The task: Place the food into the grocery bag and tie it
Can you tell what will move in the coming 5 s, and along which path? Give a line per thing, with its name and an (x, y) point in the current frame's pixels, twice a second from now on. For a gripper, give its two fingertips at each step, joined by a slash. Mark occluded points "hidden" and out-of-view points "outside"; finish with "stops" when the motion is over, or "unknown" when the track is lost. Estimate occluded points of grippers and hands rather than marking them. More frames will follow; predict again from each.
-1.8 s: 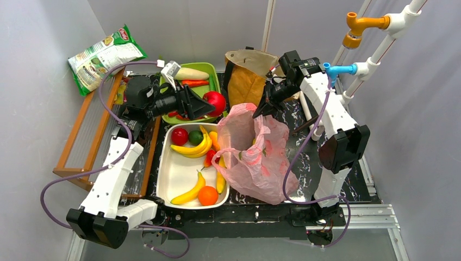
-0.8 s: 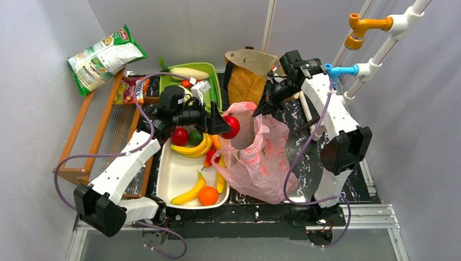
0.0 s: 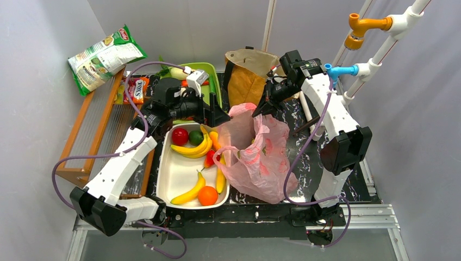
small yellow banana: hidden (252, 143) (252, 143) (252, 143) (251, 145) (246, 152) (243, 155) (242, 156) (242, 160) stops
robot's left gripper: (215, 112)/(230, 118) (214, 113)/(229, 125) (219, 115)/(231, 130) (227, 123)/(228, 124) (227, 127)/(227, 127) (227, 119)/(228, 119) (227, 116)/(227, 116) (224, 110)/(224, 109) (220, 112)/(221, 111) stops
robot's right gripper: (253, 116)/(253, 116) (253, 116)/(253, 116) (253, 116)/(253, 116) (253, 117)/(253, 117) (253, 117)/(253, 117) (253, 116)/(253, 116) (256, 107)/(266, 116) (251, 141)/(264, 150) (236, 159)/(251, 167) (244, 171)/(258, 178) (257, 174)/(257, 174)

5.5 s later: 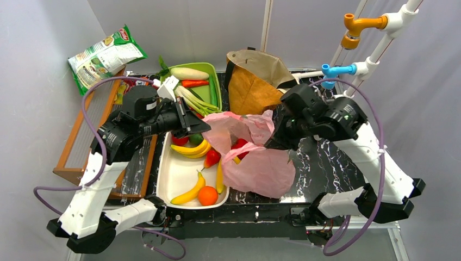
red apple: (241, 149) (248, 146) (253, 145) (259, 156) (274, 174) hidden hidden (279, 171) hidden hidden hidden
pink plastic grocery bag: (254, 153) (266, 143) (274, 137) (272, 141) (270, 145) (271, 142) (270, 142) (271, 142) (281, 153) (273, 161) (267, 166)
small yellow banana: (238, 161) (254, 157) (264, 155) hidden (271, 170) (274, 167) (274, 167) (274, 167) hidden hidden hidden
robot's left gripper: (210, 127)/(211, 127) (220, 123)/(220, 123) (235, 107)/(236, 106) (239, 126)/(239, 126) (254, 107)/(254, 106) (258, 101)/(258, 100) (259, 101)/(259, 100) (259, 100)/(259, 99) (261, 105)/(261, 105) (256, 124)/(257, 124) (253, 129)/(253, 129)
robot's right gripper: (266, 146)/(266, 146) (288, 125)/(288, 125) (310, 110)/(310, 110) (297, 121)/(301, 125) (299, 131)/(304, 146) (280, 141)/(288, 153) (280, 149)/(286, 156) (284, 156)/(289, 161) (292, 139)/(292, 139) (268, 143)/(268, 143) (252, 145)/(252, 145)

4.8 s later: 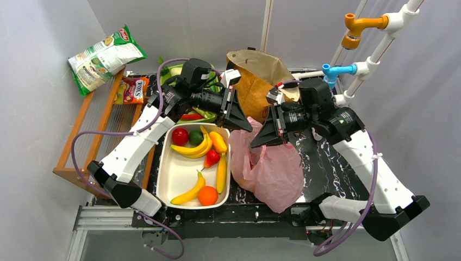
robot's left gripper: (253, 130)/(253, 129) (254, 132)/(256, 129) (236, 129)/(242, 122) (223, 130)/(229, 132) (232, 116)/(234, 132) (239, 120)/(238, 128) (247, 127)/(245, 136) (251, 132)/(248, 145) (254, 131)/(250, 144) (254, 134)/(252, 142) (254, 136)/(254, 137)
robot's right gripper: (250, 144)/(250, 144) (244, 153)/(244, 153) (244, 153)/(244, 153) (245, 154)/(245, 154) (247, 154)/(247, 154) (248, 154)/(248, 154) (249, 153)/(249, 153) (247, 146)/(247, 146) (247, 146)/(247, 146) (245, 144)/(245, 144) (245, 142)/(245, 142)

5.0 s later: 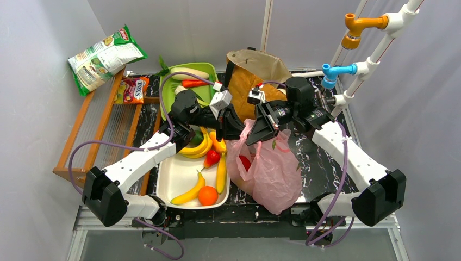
robot's left gripper: (254, 136)/(254, 137) (254, 136)/(254, 136) (252, 139)/(252, 139) (248, 135)/(248, 136) (241, 128)/(241, 129) (242, 127)/(243, 128) (243, 127)/(243, 127) stops
robot's right gripper: (245, 143)/(245, 143) (244, 135)/(244, 140) (253, 143)/(256, 147) (260, 144)/(266, 148) (263, 141)/(267, 144) (250, 137)/(253, 139) (237, 136)/(239, 138) (238, 141)/(241, 143) (238, 136)/(243, 138) (242, 132)/(242, 132) (238, 134)/(241, 136)

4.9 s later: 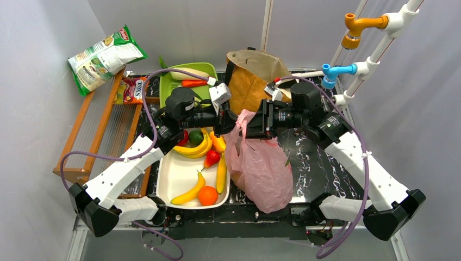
pink plastic grocery bag: (259, 164) (259, 164) (256, 162) (253, 162) (250, 161) (250, 160) (251, 160) (257, 157) (262, 151) (269, 166) (273, 168)
robot's left gripper: (246, 124)/(246, 125) (246, 124)/(246, 124) (245, 121)/(245, 122) (242, 121)/(242, 122) (239, 119)/(239, 120) (234, 117)/(234, 118) (232, 120)/(232, 121) (225, 118)/(226, 119) (230, 108)/(230, 109) (216, 142)/(216, 142) (229, 133)/(237, 145)
robot's right gripper: (239, 133)/(242, 135) (235, 133)/(237, 135) (229, 136)/(232, 137) (224, 136)/(230, 136) (222, 131)/(230, 131) (221, 128)/(223, 128) (228, 129)/(228, 129) (255, 132)/(255, 132) (272, 127)/(272, 127) (312, 180)/(312, 180) (304, 171)/(304, 171)

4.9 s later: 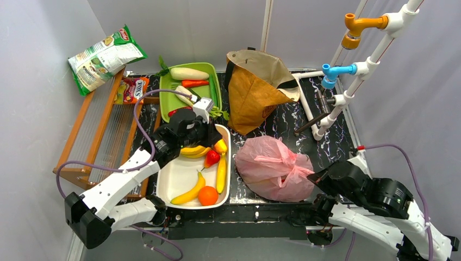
pink plastic grocery bag: (274, 169) (273, 168) (272, 168) (272, 168) (272, 168) (272, 167) (272, 171) (271, 176) (269, 177) (272, 163) (274, 149)
robot's left gripper: (220, 136)/(223, 136) (239, 141)/(241, 155) (262, 151)/(263, 159) (263, 148)/(265, 158) (264, 156)/(264, 159) (267, 152)/(267, 152) (267, 154)/(267, 154) (242, 167)/(242, 167) (234, 164)/(235, 165) (250, 118)/(250, 118) (239, 154)/(239, 155)
robot's right gripper: (309, 176)/(309, 176) (301, 168)/(301, 168) (298, 168)/(298, 168) (298, 168)/(298, 168) (298, 168)/(298, 168) (307, 165)/(307, 165) (314, 165)/(314, 165) (308, 173)/(308, 173) (303, 174)/(303, 174) (315, 143)/(315, 143) (304, 171)/(304, 171)

